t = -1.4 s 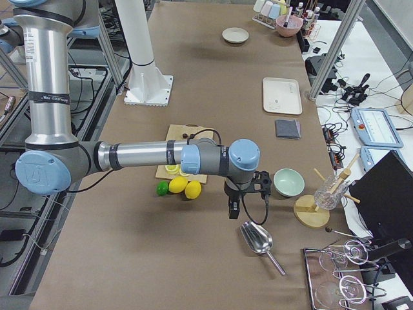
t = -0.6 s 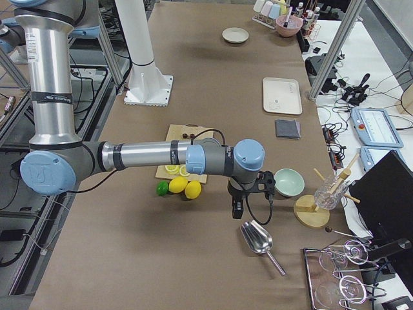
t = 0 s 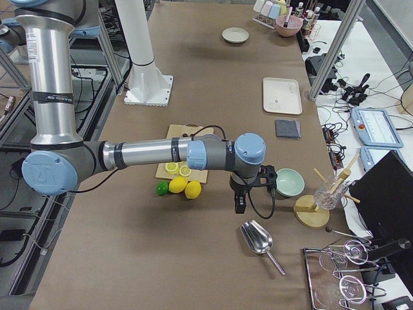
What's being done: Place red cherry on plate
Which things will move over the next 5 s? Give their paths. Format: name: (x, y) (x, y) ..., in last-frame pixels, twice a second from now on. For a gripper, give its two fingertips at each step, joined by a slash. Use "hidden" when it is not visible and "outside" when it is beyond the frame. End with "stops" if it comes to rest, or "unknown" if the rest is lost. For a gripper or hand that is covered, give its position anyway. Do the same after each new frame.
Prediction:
round cream plate: (236, 35) (236, 35) (236, 35) (236, 35) (236, 35) (236, 35) (236, 35) (236, 35) (234, 36) (238, 37) (248, 40)
robot's left gripper: outside outside outside outside (239, 10)/(240, 14) (235, 20)/(234, 25) (232, 25)/(231, 29) (231, 28)/(230, 31) (231, 30)/(230, 30) (238, 26)/(238, 26) (246, 32)/(246, 32)
robot's right gripper: (237, 187)/(238, 209) (244, 177)/(246, 199) (244, 177)/(245, 199) (246, 175)/(247, 197) (247, 174)/(248, 196) (247, 175)/(247, 196) (247, 174)/(247, 195) (247, 173)/(247, 194) (247, 173)/(247, 194) (247, 172)/(248, 193) (247, 168)/(248, 189)

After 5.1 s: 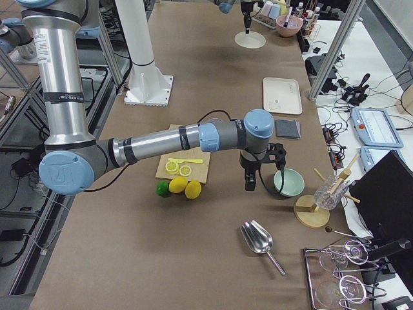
round cream plate: (250, 40) (238, 61) (226, 83) (224, 90) stops
dark red cherry: hidden hidden (185, 136) (185, 136) (185, 136) (185, 136) (185, 136) (185, 136) (185, 136) (190, 131) (202, 112)
dark red cherry: hidden hidden (192, 136) (192, 136) (192, 136) (192, 136) (192, 136) (192, 136) (192, 136) (197, 131) (209, 112)
robot's left gripper: (245, 36)/(245, 36) (232, 65)/(232, 66) (220, 80)/(220, 80) (221, 77)/(223, 80) (233, 60)/(234, 64) (242, 48)/(243, 54) (245, 44)/(245, 50) (244, 43)/(245, 49) (244, 43)/(244, 49) (244, 43)/(244, 49) (248, 37)/(247, 44)
robot's right gripper: (247, 168)/(248, 188) (246, 159)/(248, 180) (242, 141)/(243, 160) (226, 117)/(225, 134) (206, 118)/(205, 134) (197, 123)/(194, 137) (193, 127)/(189, 141) (193, 130)/(191, 141) (195, 133)/(193, 141) (198, 132)/(197, 136) (209, 110)/(208, 113)

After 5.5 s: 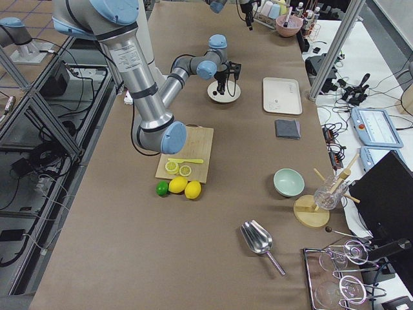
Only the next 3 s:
robot's left gripper: (250, 23)/(249, 30) (248, 8)/(246, 15) (244, 1)/(243, 8) outside/(240, 2) outside outside outside
robot's right gripper: (223, 92)/(223, 95) (229, 90)/(228, 93) (228, 90)/(228, 93) (235, 81)/(233, 90) (248, 110)/(249, 124) (238, 168)/(240, 189) (222, 195)/(222, 219)

